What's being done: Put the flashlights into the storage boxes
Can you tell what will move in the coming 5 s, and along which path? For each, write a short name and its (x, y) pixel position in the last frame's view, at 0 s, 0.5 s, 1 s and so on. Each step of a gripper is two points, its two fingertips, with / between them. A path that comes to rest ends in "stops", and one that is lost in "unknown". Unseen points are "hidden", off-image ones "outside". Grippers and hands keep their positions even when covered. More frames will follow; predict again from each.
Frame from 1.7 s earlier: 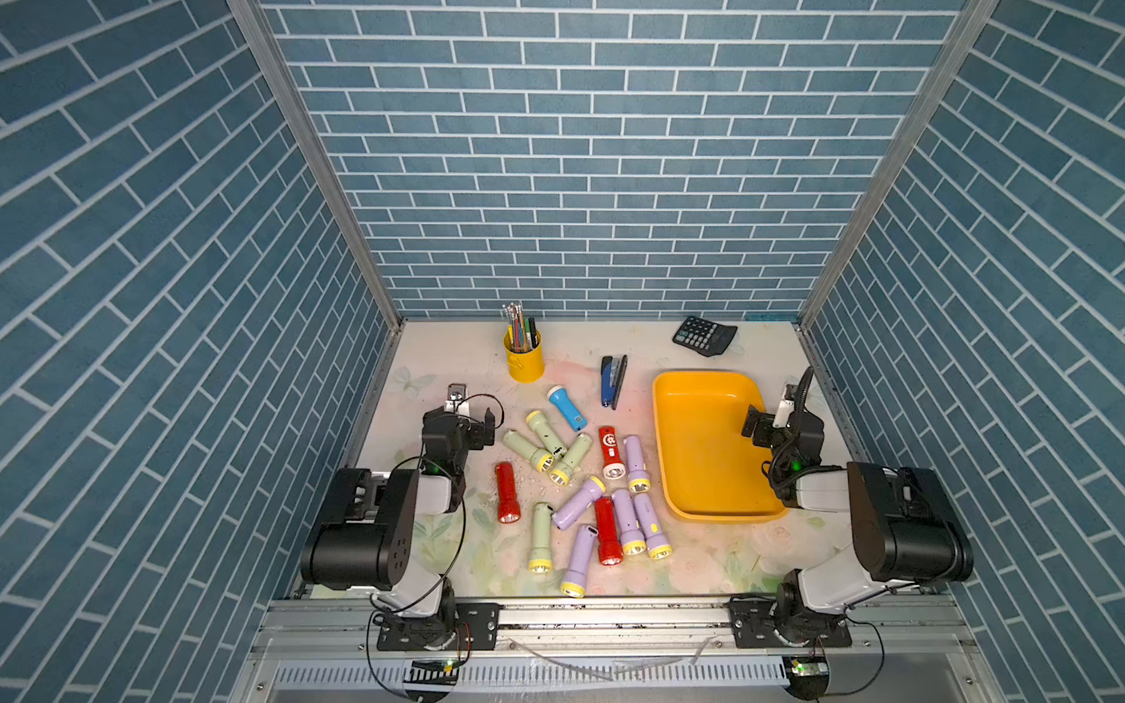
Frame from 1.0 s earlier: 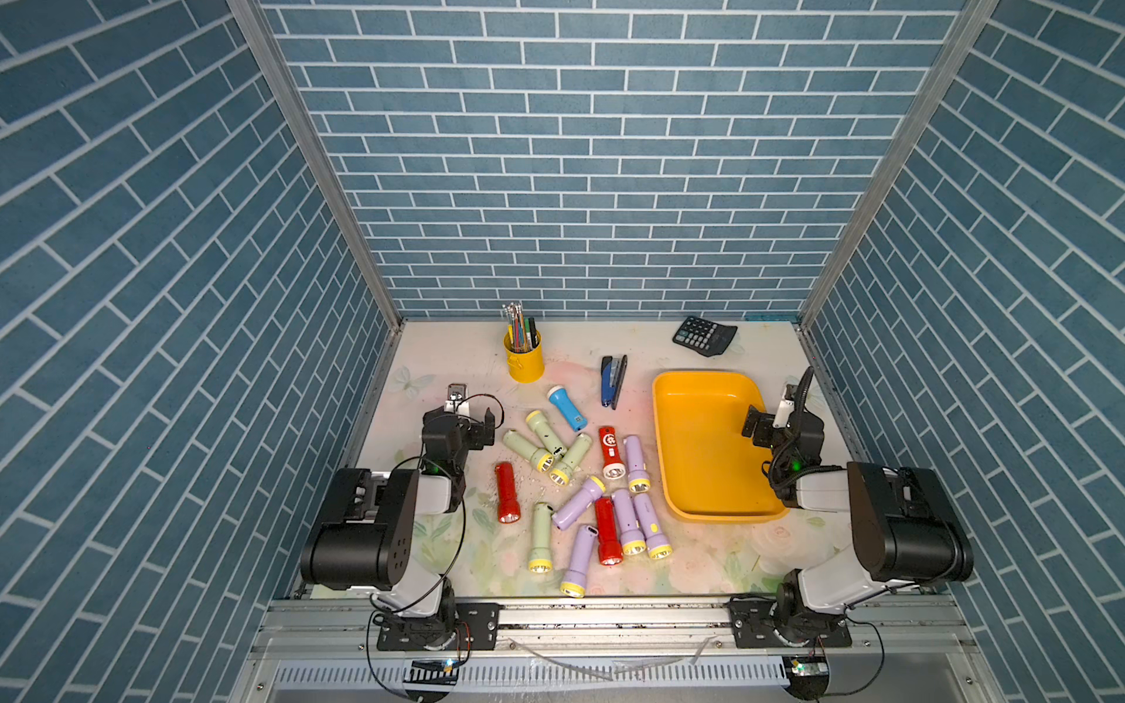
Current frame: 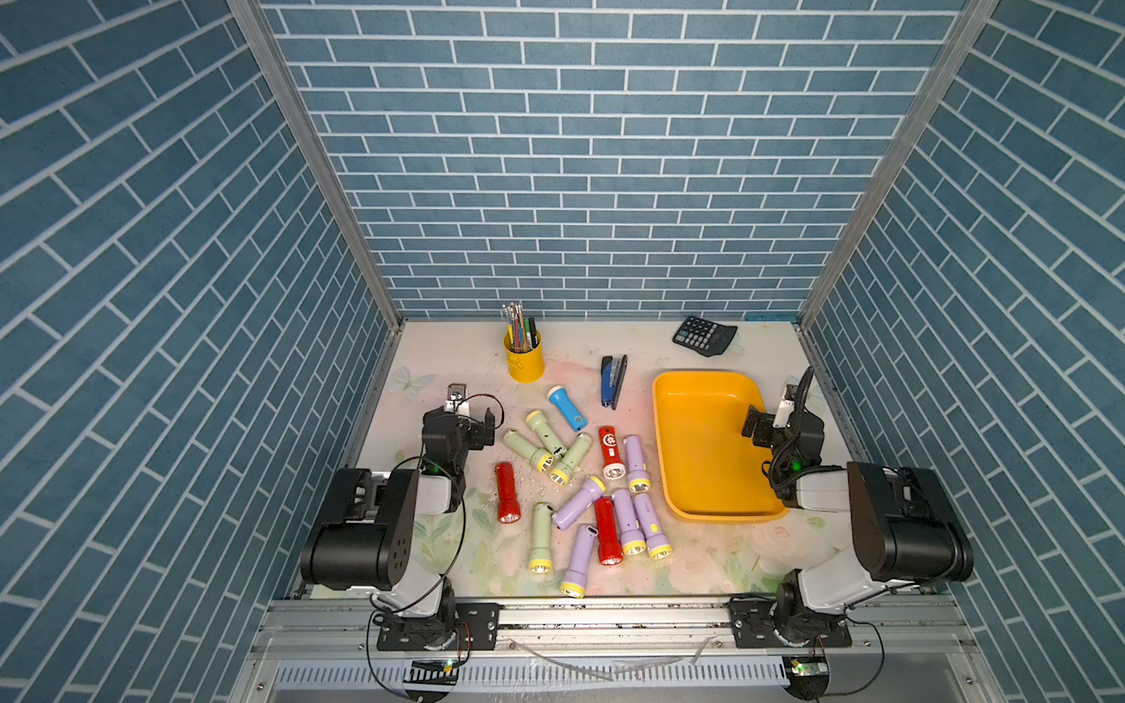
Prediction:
red flashlight with white head: (610, 452) (610, 452) (610, 452) (610, 452) (610, 452) (610, 451) (608, 448) (613, 426) (618, 443) (613, 449) (611, 450)
robot's left gripper: (445, 408)/(487, 411) (439, 385)/(477, 385) (478, 414)/(505, 411) (500, 454)/(523, 448) (502, 461)/(524, 455) (503, 461)/(525, 455) (505, 462)/(526, 456) (536, 440)/(552, 434) (569, 457)/(582, 450) (588, 459)/(599, 451) (599, 468)/(608, 462)
robot's right gripper: (751, 408)/(793, 415) (755, 374)/(800, 381) (670, 411)/(713, 407) (625, 444)/(656, 441) (597, 448)/(624, 446) (599, 458)/(619, 456) (599, 455)/(613, 452) (618, 427)/(624, 412) (625, 451)/(619, 434) (616, 453)/(607, 438) (617, 457)/(607, 442)

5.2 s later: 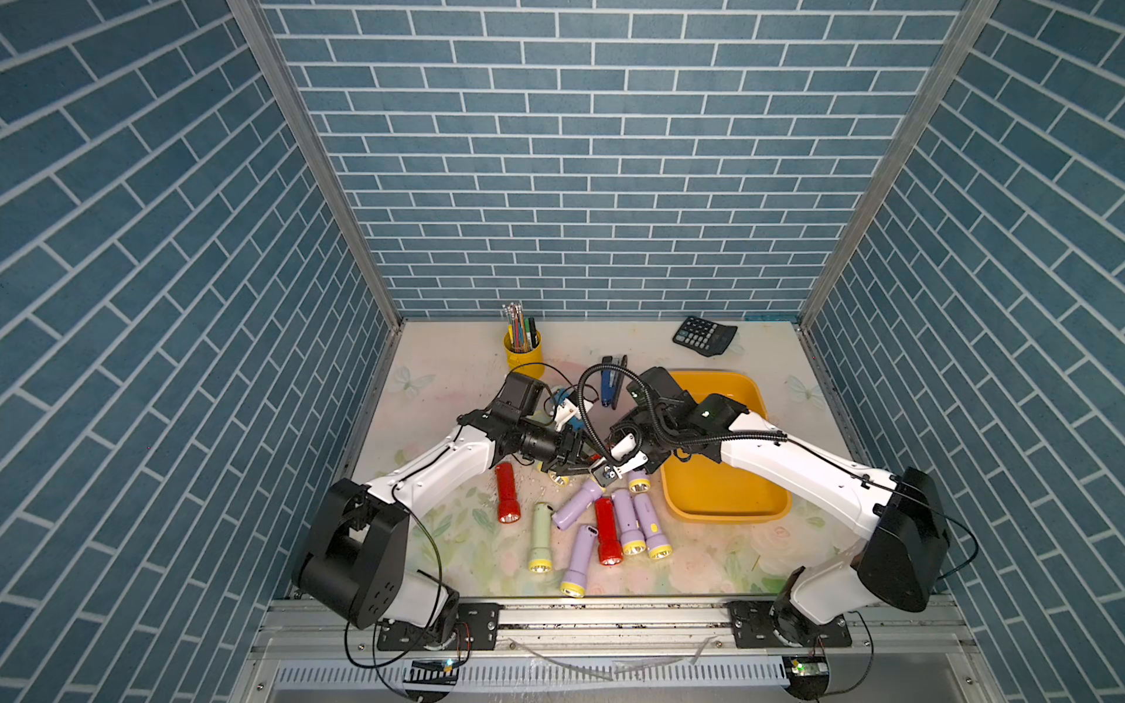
red flashlight with white head: (610, 450) (610, 447) (606, 431) (600, 410) (593, 408) (591, 411) (591, 411) (680, 409) (678, 412) stops
robot's left gripper: (601, 468)/(611, 462) (604, 468)/(611, 465) (601, 444)/(609, 443) (593, 429)/(601, 429) (590, 427)/(599, 428) (587, 431)/(596, 432) (584, 429)/(596, 430) (583, 420)/(602, 421) stops
robot's right gripper: (617, 457)/(607, 442) (617, 457)/(606, 440) (615, 434)/(624, 401) (624, 419)/(647, 422) (605, 407)/(624, 422) (590, 390)/(604, 404) (591, 396)/(599, 404) (674, 396)/(685, 404) (680, 416)/(691, 420) (668, 407)/(679, 411) (660, 404)/(675, 410)

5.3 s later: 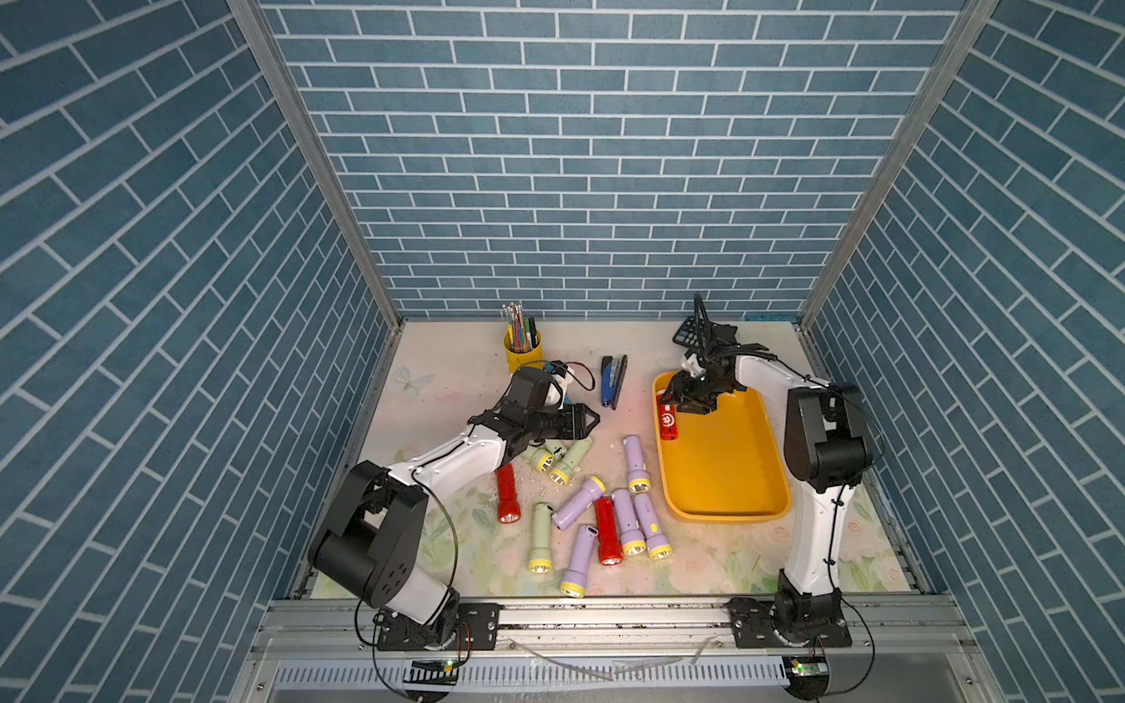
blue flashlight: (566, 408) (566, 408) (566, 408) (566, 408) (568, 405) (576, 401) (626, 403) (691, 410) (700, 418) (693, 413) (688, 414)
robot's left gripper: (579, 418)/(599, 419) (562, 429)/(584, 428) (528, 443)/(551, 435) (498, 451)/(520, 440) (498, 452)/(519, 440) (497, 452)/(519, 440) (510, 446)/(532, 436) (590, 419)/(611, 416) (603, 415)/(623, 413) stops
robot's right gripper: (661, 402)/(677, 409) (655, 392)/(675, 393) (598, 417)/(618, 413) (571, 413)/(589, 408) (563, 411)/(580, 405) (569, 405)/(580, 400) (590, 397)/(602, 393) (687, 416)/(701, 419) (689, 428)/(701, 433) (684, 415)/(694, 421) (679, 412)/(691, 419)

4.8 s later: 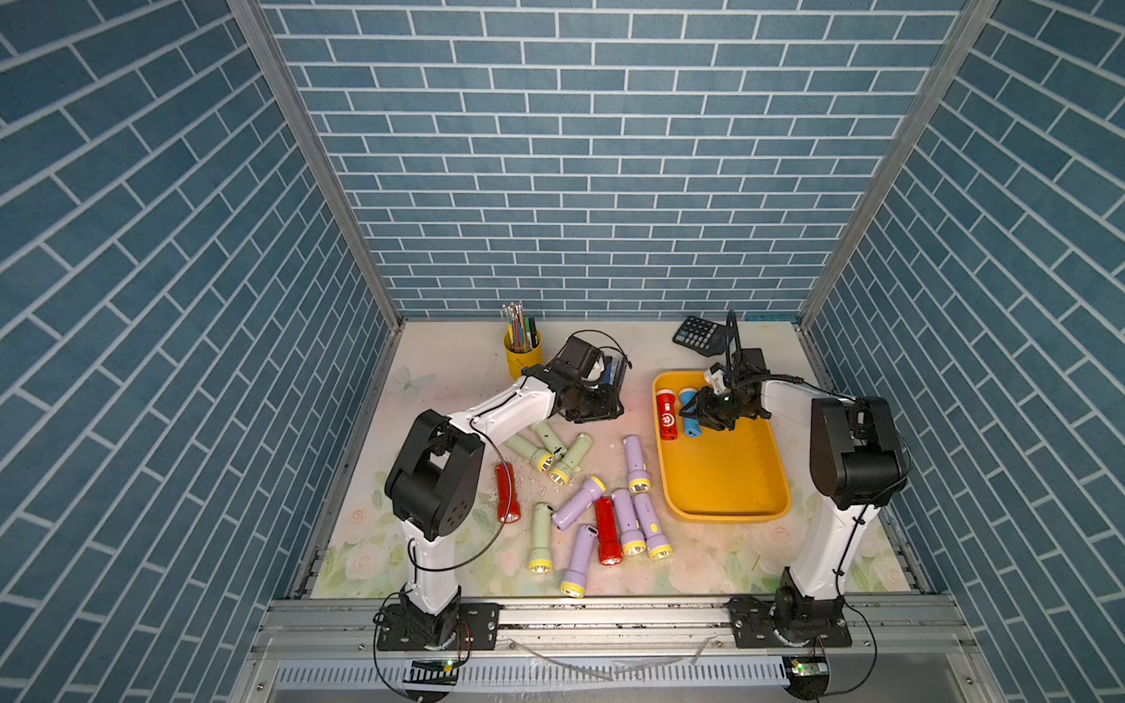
all-red flashlight: (506, 492) (506, 492) (506, 492) (506, 492) (506, 492) (506, 492) (506, 492) (506, 488) (530, 458) (552, 429) (567, 418)
robot's left gripper: (602, 413)/(623, 411) (601, 413)/(622, 410) (590, 417)/(612, 415) (559, 449)/(582, 448) (525, 460)/(548, 454) (490, 484)/(514, 477) (491, 486)/(515, 480) (497, 486)/(513, 482) (519, 443)/(533, 435) (544, 422)/(552, 410) (555, 408)/(559, 395)
robot's right gripper: (680, 414)/(690, 420) (678, 408)/(692, 416) (684, 396)/(701, 401) (643, 431)/(663, 429) (606, 447)/(626, 442) (587, 448)/(607, 442) (583, 448)/(602, 443) (584, 446)/(603, 441) (592, 431)/(612, 427) (586, 426)/(609, 419) (571, 428)/(593, 422)

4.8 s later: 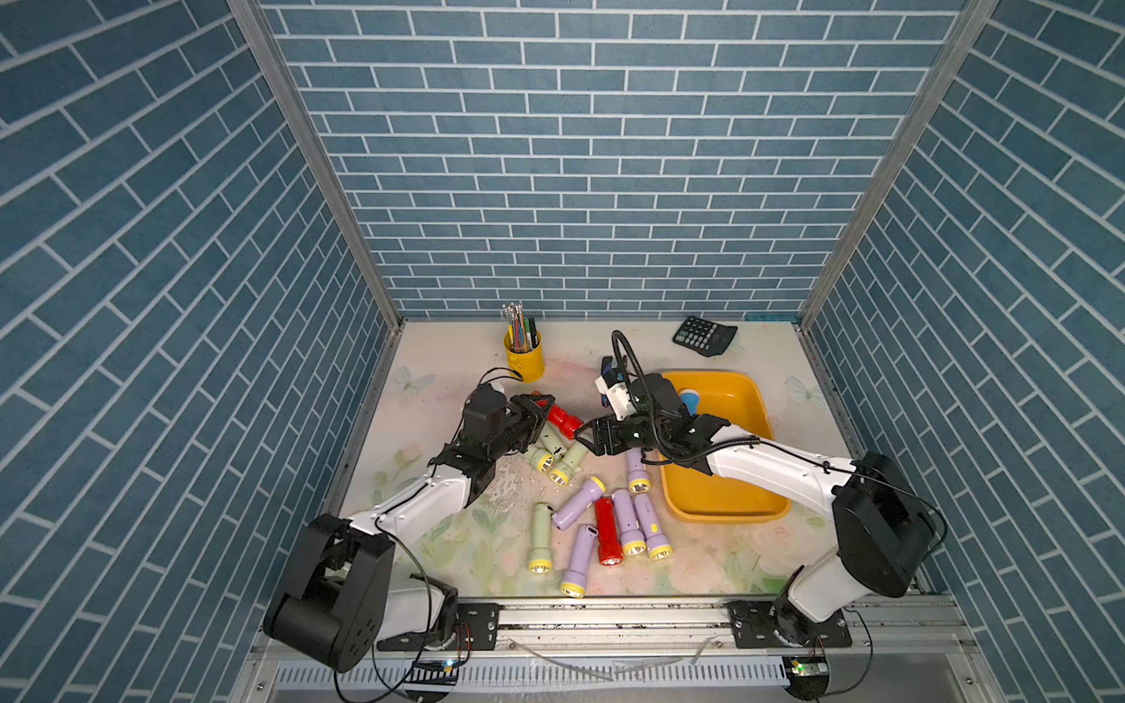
all-red flashlight: (562, 420) (575, 415) (585, 412) (612, 428) (622, 442) (627, 448) (630, 450) (629, 450) (632, 436) (635, 420) (632, 389)
robot's left gripper: (548, 411)/(553, 398) (560, 403)/(564, 391) (560, 408)/(565, 390) (546, 404)/(564, 394) (560, 420)/(575, 434) (584, 442)/(589, 467) (602, 447)/(605, 473) (611, 448)/(613, 469) (613, 449)/(616, 467) (620, 430)/(627, 445) (623, 401)/(633, 414)
robot's right gripper: (576, 433)/(598, 426) (569, 426)/(585, 421) (574, 425)/(588, 422) (618, 439)/(633, 437) (629, 449)/(641, 440) (653, 460)/(655, 438) (651, 461)/(651, 438) (649, 460)/(648, 438) (650, 460)/(650, 436) (655, 439)/(671, 412) (640, 406)/(654, 395)

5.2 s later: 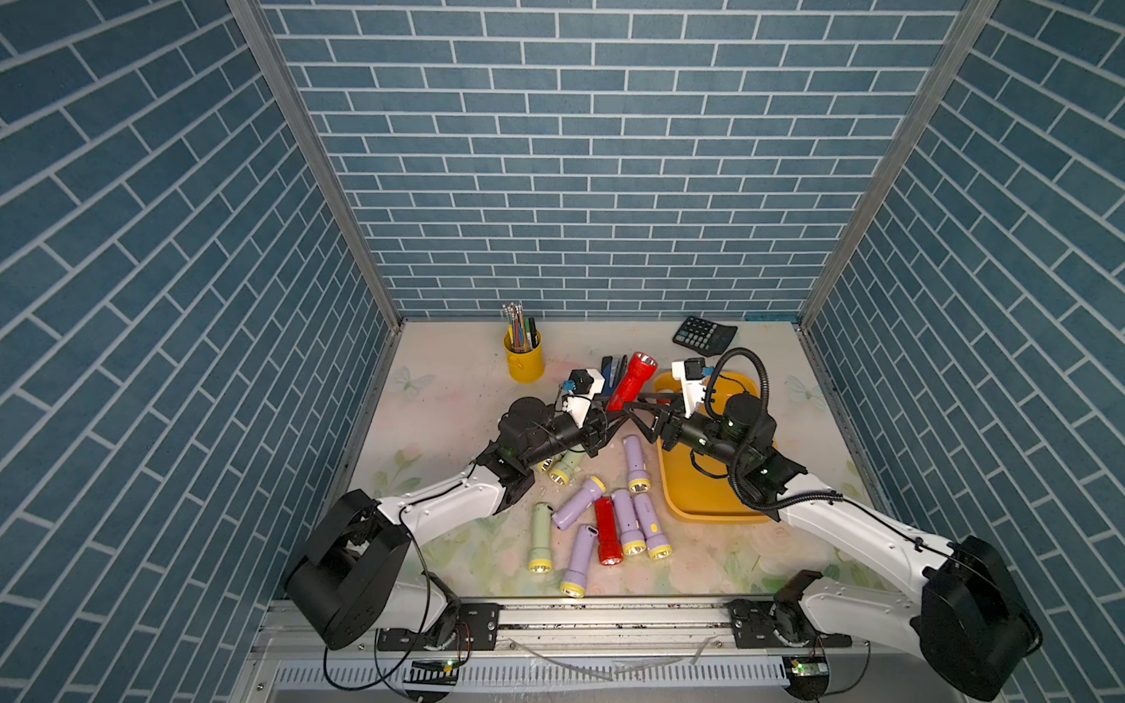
all-red flashlight: (631, 383) (633, 383) (654, 388) (685, 397) (708, 406) (714, 408) (708, 409) (703, 409) (703, 409) (703, 409) hidden
robot's left gripper: (622, 399)/(633, 411) (622, 398)/(633, 411) (623, 402)/(635, 416) (608, 401)/(633, 422) (606, 396)/(632, 416) (608, 395)/(635, 415) (607, 396)/(633, 416) (605, 396)/(632, 416) (604, 396)/(631, 415) (579, 403)/(610, 418) (527, 472)/(562, 473)
robot's right gripper: (626, 404)/(639, 396) (621, 390)/(630, 387) (624, 393)/(631, 392) (680, 394)/(691, 398) (708, 414)/(721, 420) (706, 411)/(718, 417) (701, 414)/(712, 420) (700, 408)/(716, 417) (705, 405)/(723, 413) (673, 415)/(693, 415) (632, 436)/(652, 434)

